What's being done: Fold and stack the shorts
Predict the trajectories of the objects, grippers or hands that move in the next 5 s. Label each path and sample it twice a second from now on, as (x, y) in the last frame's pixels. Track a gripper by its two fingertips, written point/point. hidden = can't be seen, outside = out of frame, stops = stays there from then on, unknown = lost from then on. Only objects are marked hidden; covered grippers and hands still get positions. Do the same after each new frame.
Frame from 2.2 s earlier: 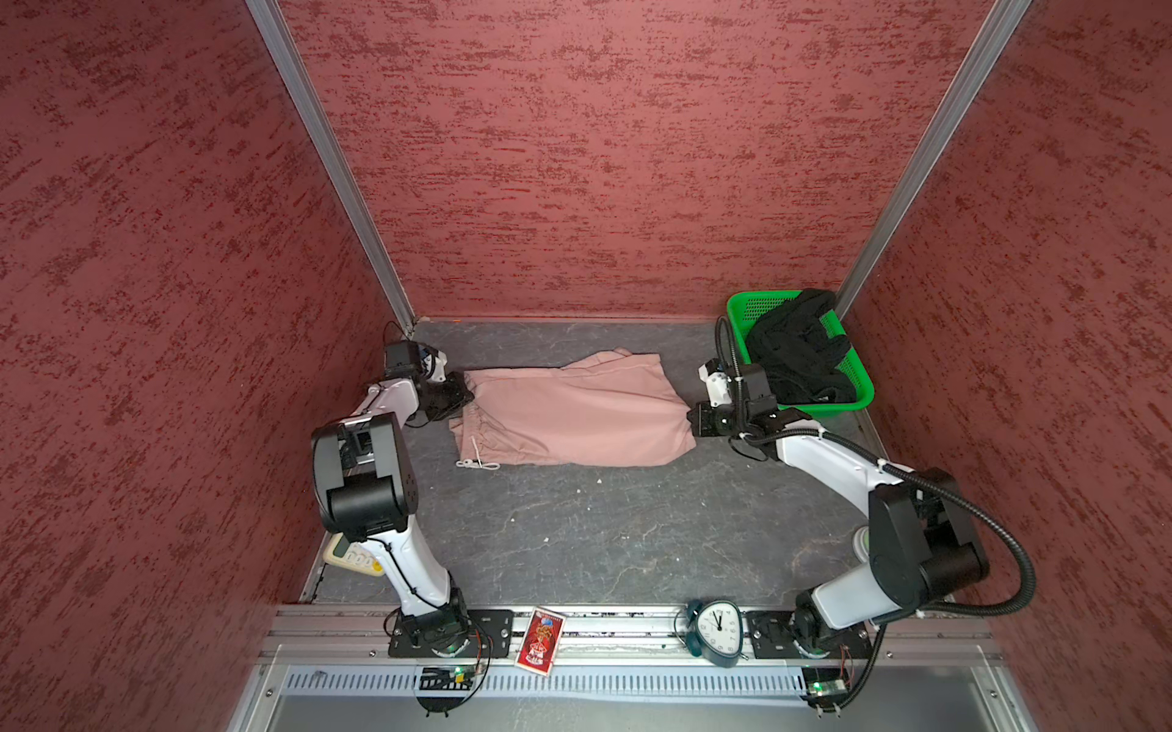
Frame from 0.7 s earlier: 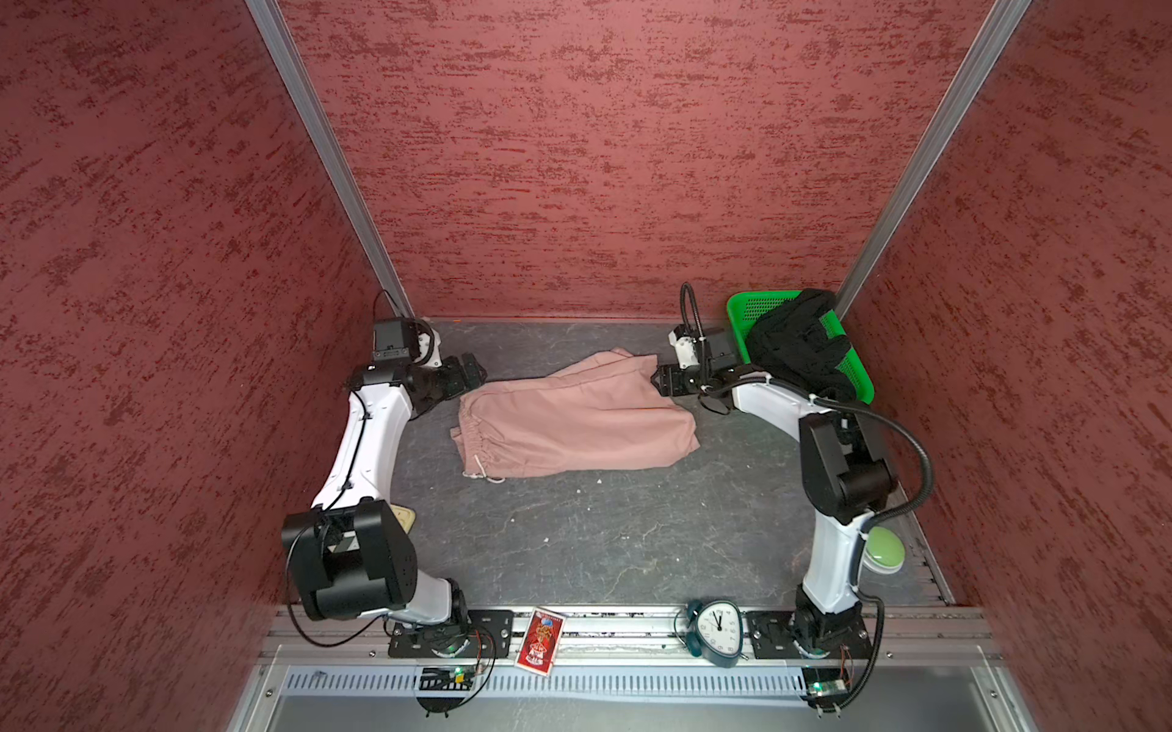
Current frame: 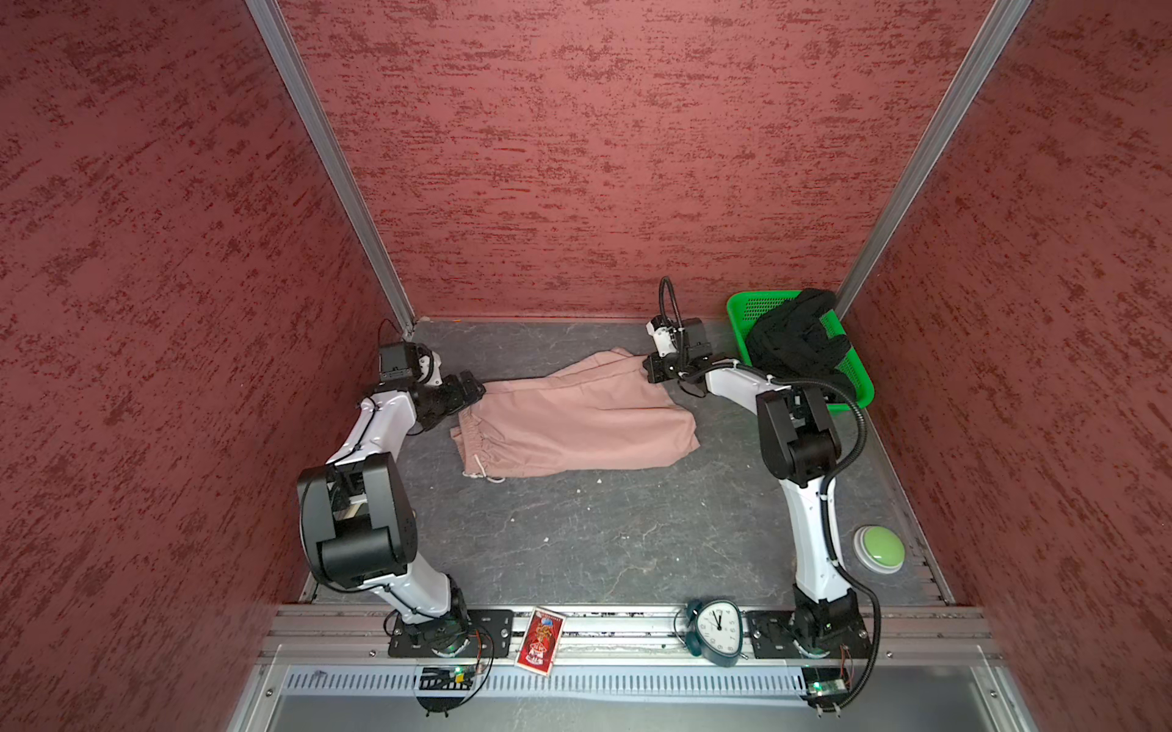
robot's left gripper: (449, 410)/(484, 390) (462, 407)/(485, 393) (461, 407)/(486, 392) (467, 405)/(480, 398) (470, 404)/(471, 403) (460, 403)/(476, 394) (472, 409)/(507, 390) (504, 410)/(538, 396) (508, 427)/(546, 417) (457, 419)/(491, 397) (455, 433)/(477, 404)
robot's right gripper: (646, 363)/(646, 363) (646, 351)/(658, 348) (648, 366)/(666, 362) (651, 364)/(651, 364) (671, 333)/(671, 333) (646, 327)/(665, 323) (670, 383)/(697, 378) (681, 410)/(697, 408) (710, 441)/(711, 441) (673, 402)/(700, 401) (615, 414)/(638, 412)

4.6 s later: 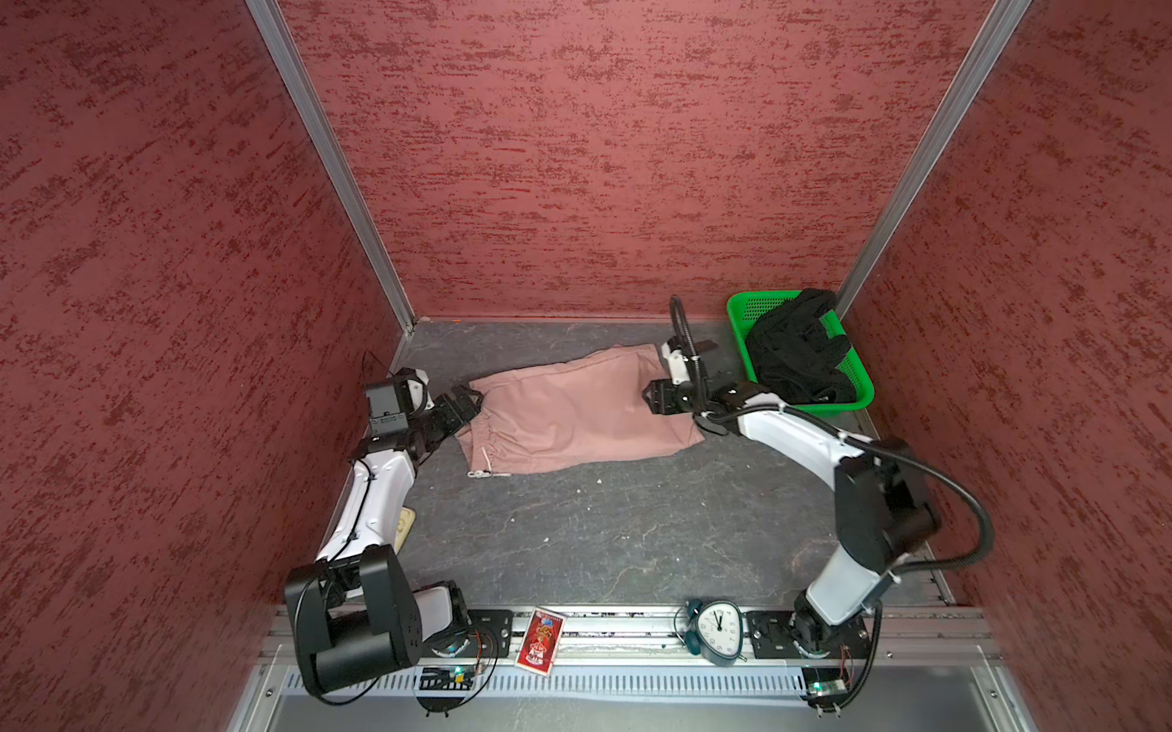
pink shorts: (580, 412) (590, 416) (613, 427) (626, 434) (626, 434) (626, 434) (636, 430) (646, 426) (641, 427) (614, 432) (587, 437)
robot's left gripper: (452, 422)/(482, 396) (454, 431)/(477, 402) (474, 431)/(499, 406) (478, 444)/(502, 416) (445, 438)/(465, 408) (437, 448)/(458, 415) (442, 453)/(463, 420) (508, 468)/(527, 438) (526, 460)/(548, 433) (538, 447)/(554, 432) (526, 420)/(528, 419)
robot's right gripper: (645, 395)/(671, 392) (623, 415)/(646, 415) (672, 449)/(697, 453) (580, 454)/(606, 430) (530, 490)/(548, 449) (520, 470)/(536, 433) (541, 446)/(542, 445) (549, 460)/(550, 458) (545, 461)/(546, 459) (533, 477)/(545, 455) (576, 417)/(603, 395)

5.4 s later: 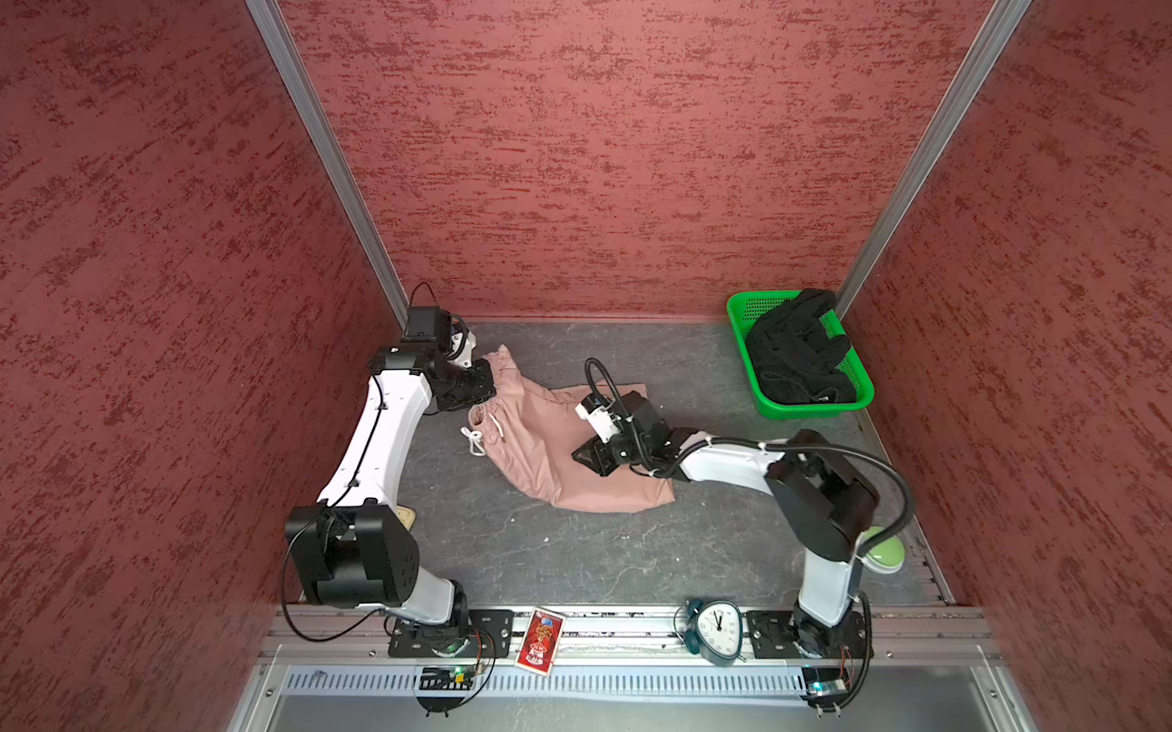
pink shorts: (566, 441) (560, 459) (553, 454) (566, 460) (572, 464) (573, 468) (575, 464) (582, 463) (582, 462) (571, 450) (525, 412)
robot's left gripper: (491, 394)/(494, 393) (492, 402)/(495, 402) (479, 385)/(482, 384) (527, 395)/(531, 395) (575, 416)/(578, 416) (589, 420)/(634, 419) (500, 417)/(543, 403) (505, 440)/(546, 428) (486, 405)/(530, 394) (470, 413)/(516, 402) (453, 418)/(500, 403)
robot's right gripper: (572, 457)/(579, 452) (502, 481)/(511, 474) (600, 438)/(619, 434) (624, 457)/(628, 456) (613, 452)/(626, 451) (641, 443)/(661, 445) (588, 447)/(591, 445) (609, 469)/(617, 468) (583, 475)/(608, 458) (577, 490)/(598, 473) (526, 438)/(551, 424)

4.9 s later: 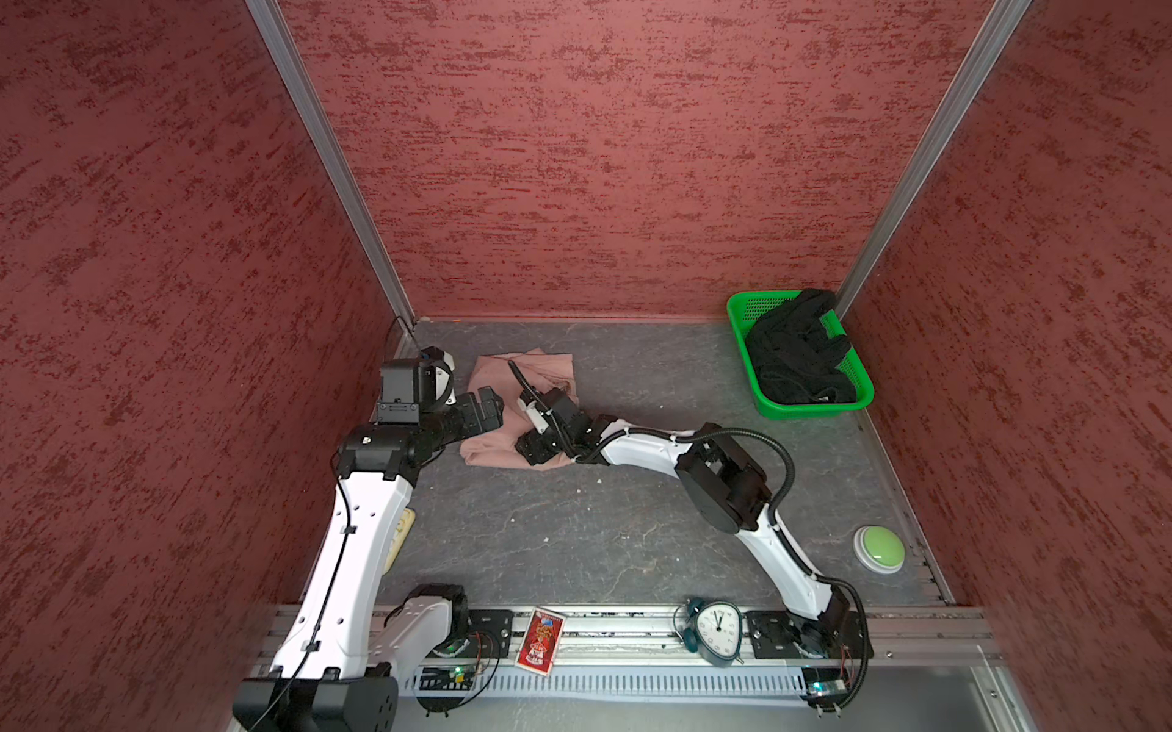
pink shorts: (524, 412) (529, 413) (535, 414) (522, 402) (498, 384) (486, 382) (475, 375) (465, 369) (458, 366) stops
robot's left gripper: (455, 418)/(501, 403) (513, 411)/(538, 403) (553, 423)/(561, 421) (507, 404)/(513, 402) (462, 376)/(490, 365) (513, 384)/(552, 386) (483, 382)/(522, 391) (467, 371)/(505, 377) (471, 340)/(512, 339) (479, 371)/(520, 361) (473, 383)/(513, 371)
robot's right gripper: (520, 444)/(543, 430) (594, 400)/(622, 391) (634, 420)/(665, 411) (642, 426)/(674, 419) (647, 423)/(678, 416) (640, 429)/(670, 421) (646, 417)/(676, 410) (683, 376)/(719, 379) (755, 337)/(796, 347) (768, 348)/(809, 351) (787, 353)/(788, 353)

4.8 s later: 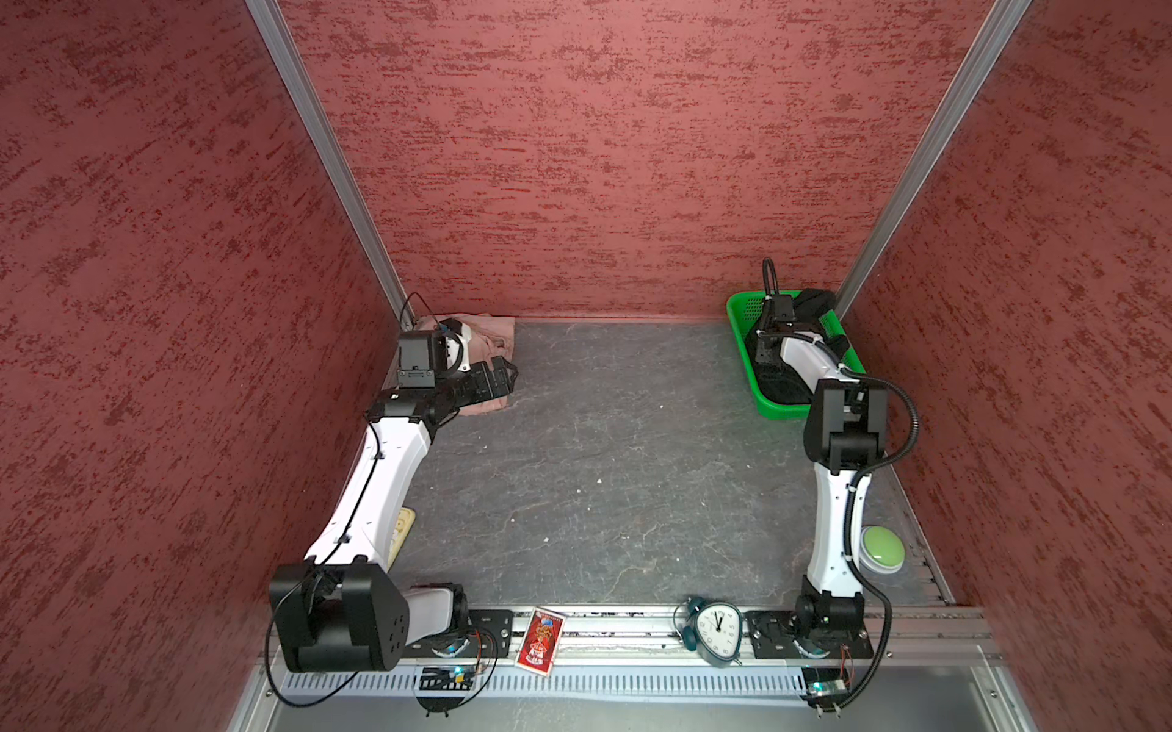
black shorts: (798, 351) (788, 357) (783, 353) (720, 333) (633, 398) (607, 451) (610, 452) (610, 452) (610, 452) (601, 439) (582, 443)
robot's left gripper: (475, 382)/(515, 371) (475, 391)/(515, 379) (483, 403)/(522, 392) (477, 392)/(518, 382) (467, 399)/(510, 390) (499, 409)/(542, 405) (589, 444)/(626, 465) (647, 468)/(677, 505) (656, 482)/(679, 517) (632, 440)/(635, 443) (555, 412)/(563, 416)
robot's right gripper: (778, 355)/(798, 356) (802, 339)/(804, 340) (816, 312)/(819, 313) (751, 249)/(754, 248) (655, 315)/(657, 314) (646, 370)/(672, 369) (681, 388)/(711, 393) (706, 394)/(736, 401) (718, 383)/(748, 388) (677, 418)/(704, 409) (626, 443)/(649, 426)

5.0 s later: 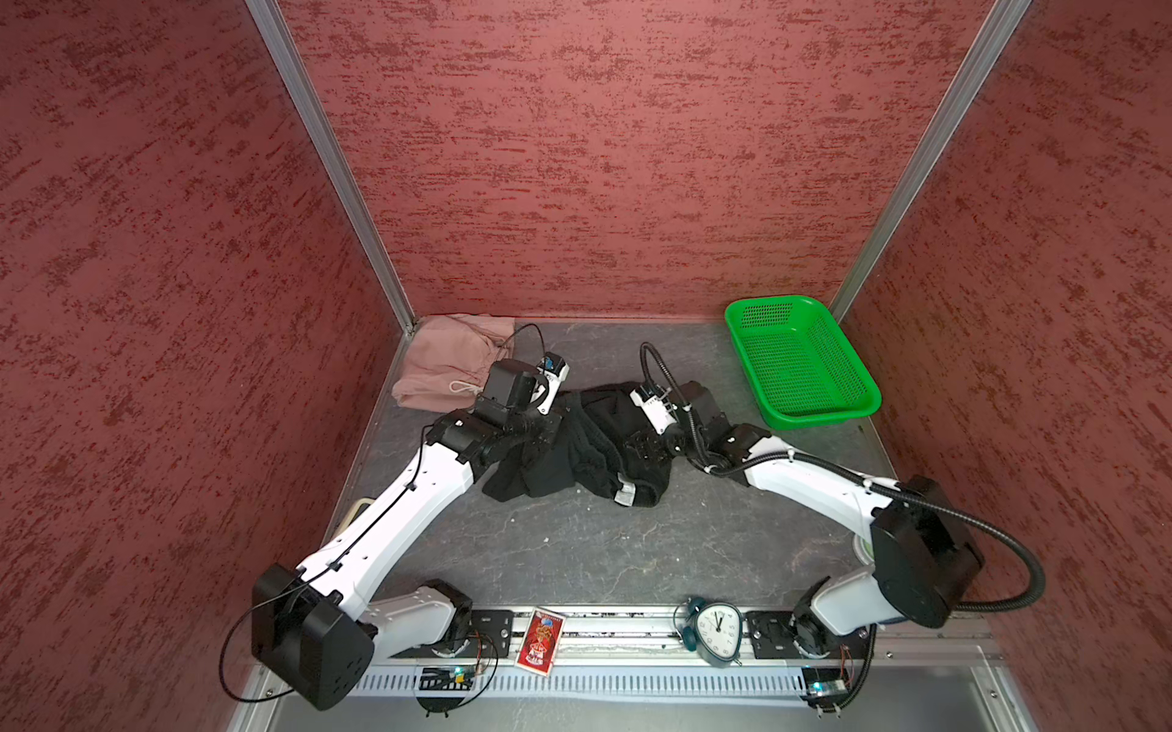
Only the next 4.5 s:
black shorts: (582, 443) (580, 441) (580, 441) (580, 441) (579, 441) (579, 441) (579, 441) (582, 439) (588, 429) (595, 418)
robot's left gripper: (555, 412)/(563, 416) (534, 409)/(547, 412) (534, 407)/(547, 410) (532, 409)/(545, 411) (520, 402)/(562, 411) (528, 381)/(566, 397) (535, 398)/(562, 410) (546, 397)/(547, 398) (526, 300)/(528, 302) (499, 310)/(502, 311)
robot's right gripper: (626, 443)/(649, 426) (622, 494)/(646, 469) (640, 487)/(667, 467) (636, 503)/(657, 483) (644, 486)/(646, 484) (646, 487)/(648, 485) (647, 487)/(648, 485) (655, 466)/(657, 465) (676, 373)/(679, 372) (712, 329)/(715, 327)

